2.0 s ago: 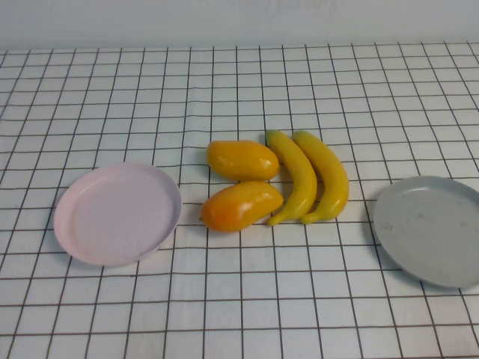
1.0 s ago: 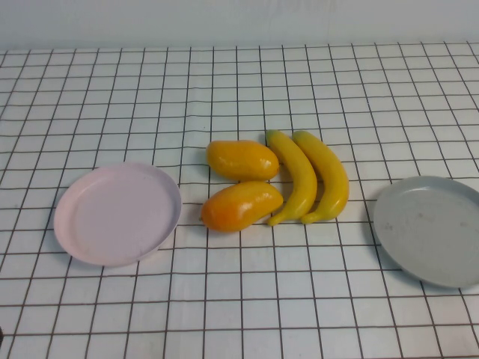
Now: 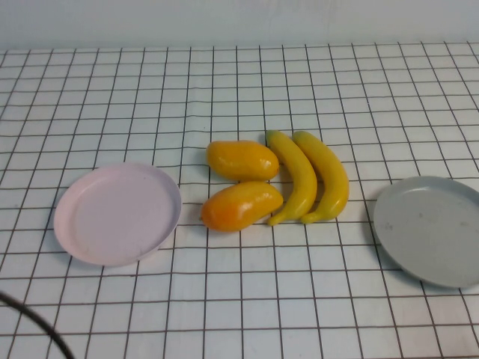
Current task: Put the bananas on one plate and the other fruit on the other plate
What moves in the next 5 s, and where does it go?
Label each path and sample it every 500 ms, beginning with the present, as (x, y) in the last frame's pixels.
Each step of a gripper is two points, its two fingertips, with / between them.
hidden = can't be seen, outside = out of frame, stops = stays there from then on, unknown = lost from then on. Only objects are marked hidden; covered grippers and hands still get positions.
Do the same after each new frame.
orange mango with red blush: (242, 206) (242, 206) (242, 206) (244, 203) (213, 204) (160, 208) (107, 211) (105, 194) (108, 188) stops
robot's left gripper: outside (99, 194)/(119, 212) (202, 182)/(232, 219) (222, 202)/(247, 236) (186, 148)/(217, 173) (64, 185)/(103, 198) (67, 186)/(111, 203) (161, 108)/(178, 154) (249, 133)/(250, 177) (250, 146)/(257, 185) (193, 129)/(203, 140)

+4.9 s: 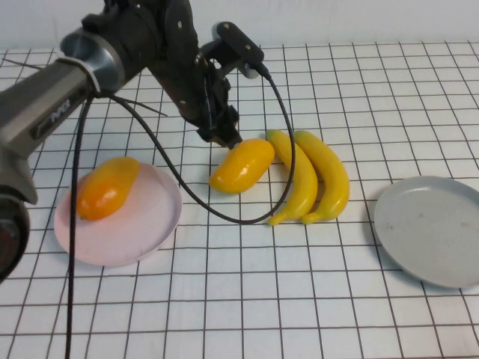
yellow-orange mango: (242, 165) (243, 167) (243, 167) (245, 165) (247, 165) (249, 165) (247, 158) (229, 123) (181, 118) (149, 183) (139, 226)
robot's left gripper: (219, 129)/(229, 140) (204, 126)/(219, 137) (222, 152)/(257, 169) (235, 166)/(269, 180) (228, 141)/(249, 152) (243, 152)/(267, 174) (239, 163)/(264, 185) (231, 143)/(254, 159) (165, 87)/(196, 106) (122, 221)/(154, 231) (116, 174)/(157, 188)

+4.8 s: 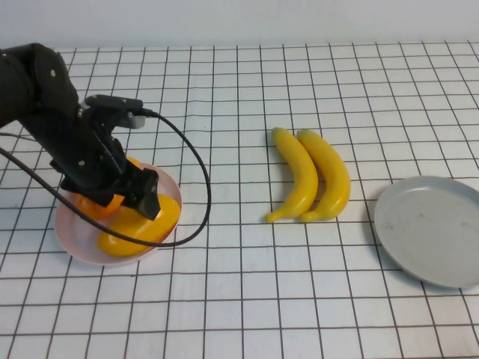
robot's left gripper: (112, 205)/(152, 216) (86, 142)/(122, 157) outside outside outside outside stops
robot's right gripper: outside outside outside outside outside outside outside outside outside outside (430, 239)/(445, 234)

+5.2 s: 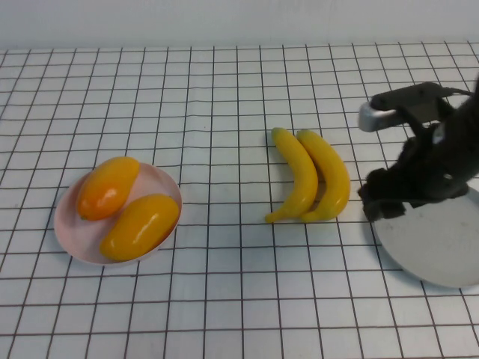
yellow banana: (299, 176) (299, 176) (300, 178) (373, 195) (445, 211) (459, 215) stops
yellow banana: (329, 176) (329, 176) (333, 177) (333, 177) (334, 177) (335, 176) (336, 175) (347, 179) (392, 200) (423, 212) (420, 213)
robot's right gripper: (372, 214)/(408, 203) (293, 171)/(324, 162) (293, 183)/(316, 177) (318, 132)/(340, 126) (458, 223)/outside (422, 185)/(461, 179) (333, 185)/(365, 175) (335, 175)/(356, 169) (410, 220)/(436, 221) (415, 211)/(443, 212) outside

